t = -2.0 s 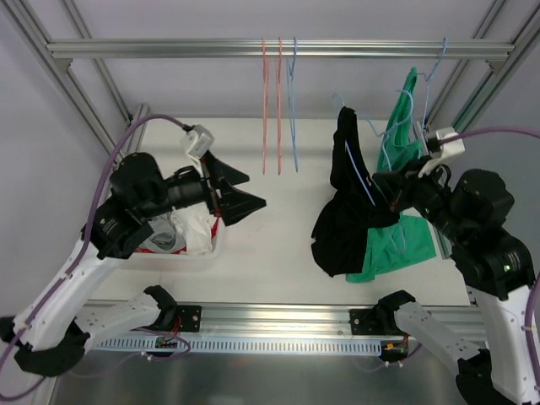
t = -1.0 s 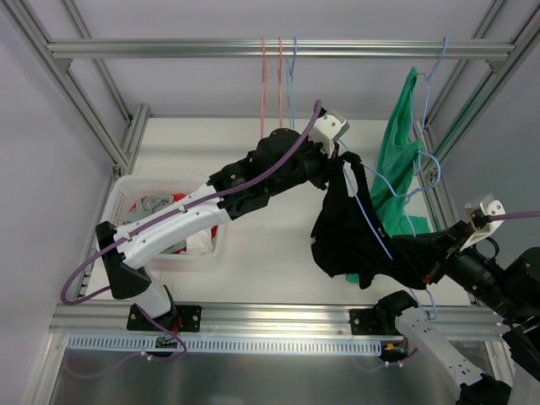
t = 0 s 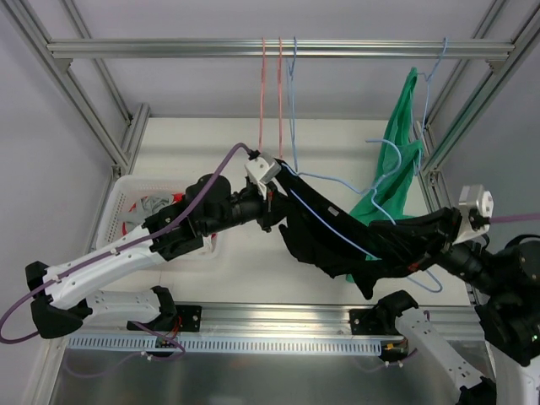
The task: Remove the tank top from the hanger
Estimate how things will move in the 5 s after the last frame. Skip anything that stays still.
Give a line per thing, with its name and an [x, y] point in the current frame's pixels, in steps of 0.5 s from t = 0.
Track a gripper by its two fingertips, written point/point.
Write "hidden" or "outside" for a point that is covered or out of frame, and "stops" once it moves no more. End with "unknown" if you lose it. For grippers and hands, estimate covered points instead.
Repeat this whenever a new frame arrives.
black tank top: [342, 236] [342, 244] [344, 256] [339, 261] [334, 267] [334, 267] [334, 267] [334, 267] [328, 266] [291, 244] [211, 198]
blue wire hanger: [361, 214] [374, 233] [390, 199] [403, 131] [392, 144] [336, 122] [307, 105] [299, 105] [305, 105] stops
robot's left gripper: [299, 204]/[299, 205] [273, 172]/[273, 173] [305, 223]/[305, 224] [300, 280]/[300, 280] [280, 262]/[282, 264] [268, 252]/[287, 273] [262, 260]/[281, 279] [295, 258]/[317, 280] [326, 267]/[331, 272] [293, 234]/[294, 235] [193, 186]/[194, 186]
robot's right gripper: [371, 222]/[371, 222] [400, 275]/[400, 275] [388, 226]/[388, 226] [397, 150]/[397, 150] [392, 179]/[392, 179] [333, 112]/[333, 112] [305, 112]/[305, 112] [335, 148]/[368, 144] [399, 212]/[433, 200] stops

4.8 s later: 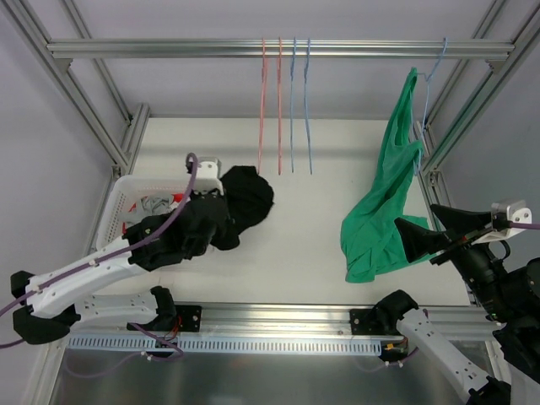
black tank top: [239, 202] [170, 198] [175, 221] stops
green tank top: [387, 202] [387, 202] [387, 202] [387, 202] [387, 202] [385, 200] [382, 197] [378, 213] [374, 226] [374, 235] [375, 241]
blue wire hanger: [424, 108] [424, 108] [424, 108] [424, 108] [424, 108] [420, 106] [414, 103] [399, 148] [397, 206] [403, 235] [408, 258]
robot's left gripper: [226, 196]/[227, 196] [162, 194]/[163, 194] [174, 211]/[175, 210] [173, 221]/[186, 210] [179, 204]/[204, 194] [184, 220]/[210, 219] [185, 223]/[212, 222] [202, 190]/[227, 199] [319, 156]/[348, 181] [353, 161]/[353, 161] [314, 134]/[314, 134]
robot's right gripper: [398, 217]/[433, 204] [393, 211]/[427, 199] [365, 197]/[398, 186] [387, 155]/[429, 149] [411, 111]/[444, 113] [419, 110]/[419, 110] [414, 95]/[414, 95] [398, 147]/[398, 147] [398, 215]/[398, 215] [403, 239]/[403, 239] [403, 283]/[403, 283]

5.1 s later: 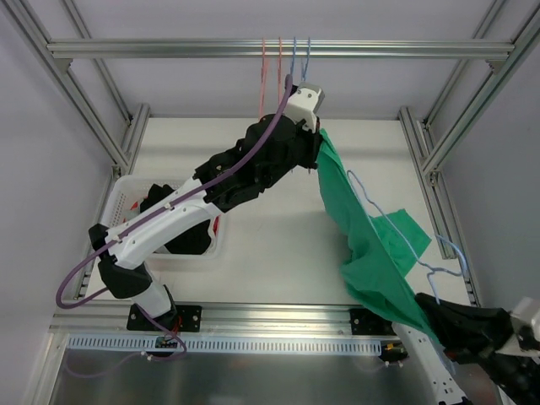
green tank top: [375, 241] [375, 257] [368, 259] [365, 260] [366, 259] [366, 259] [362, 262] [336, 261] [284, 248] [201, 205] [178, 204]
blue wire hanger: [409, 262] [430, 189] [404, 154] [372, 147] [338, 108] [325, 105] [322, 105] [325, 105] [322, 105] [321, 105] [326, 105]
robot's left gripper: [323, 137]/[323, 137] [353, 237]/[353, 237] [321, 287]/[321, 287] [299, 260]/[318, 284] [287, 268]/[306, 292] [299, 264]/[320, 288] [351, 254]/[372, 279] [353, 265]/[354, 266] [274, 218]/[277, 219] [185, 180]/[188, 179] [146, 186]/[148, 185]
robot's right gripper: [420, 293]/[420, 293] [413, 190]/[413, 190] [409, 187]/[409, 187] [378, 144]/[378, 144] [325, 105]/[325, 105] [315, 122]/[340, 120] [406, 197]/[445, 193] [398, 236]/[432, 221] [392, 231]/[426, 217] [398, 227]/[432, 211] [392, 226]/[425, 208]

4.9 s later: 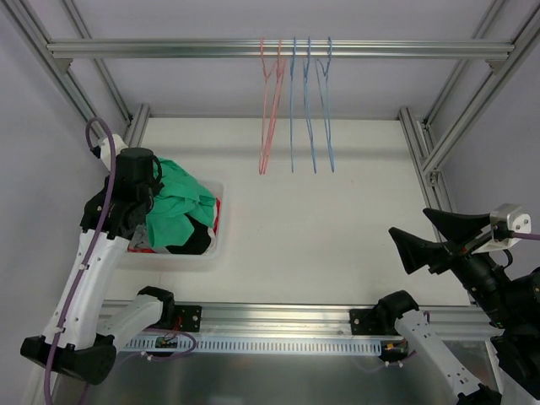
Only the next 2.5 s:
green tank top: [177, 202] [179, 210] [181, 216] [180, 216] stops
robot's left gripper: [146, 181]/[148, 180] [166, 214]/[168, 212] [169, 214]/[173, 209] [150, 200]/[174, 177] [119, 214]/[157, 209] [121, 242]/[158, 239]
robot's right gripper: [392, 226]/[425, 208] [382, 226]/[413, 207] [359, 227]/[386, 211] [359, 219]/[388, 207] [400, 233]/[438, 232] [415, 253]/[455, 253]

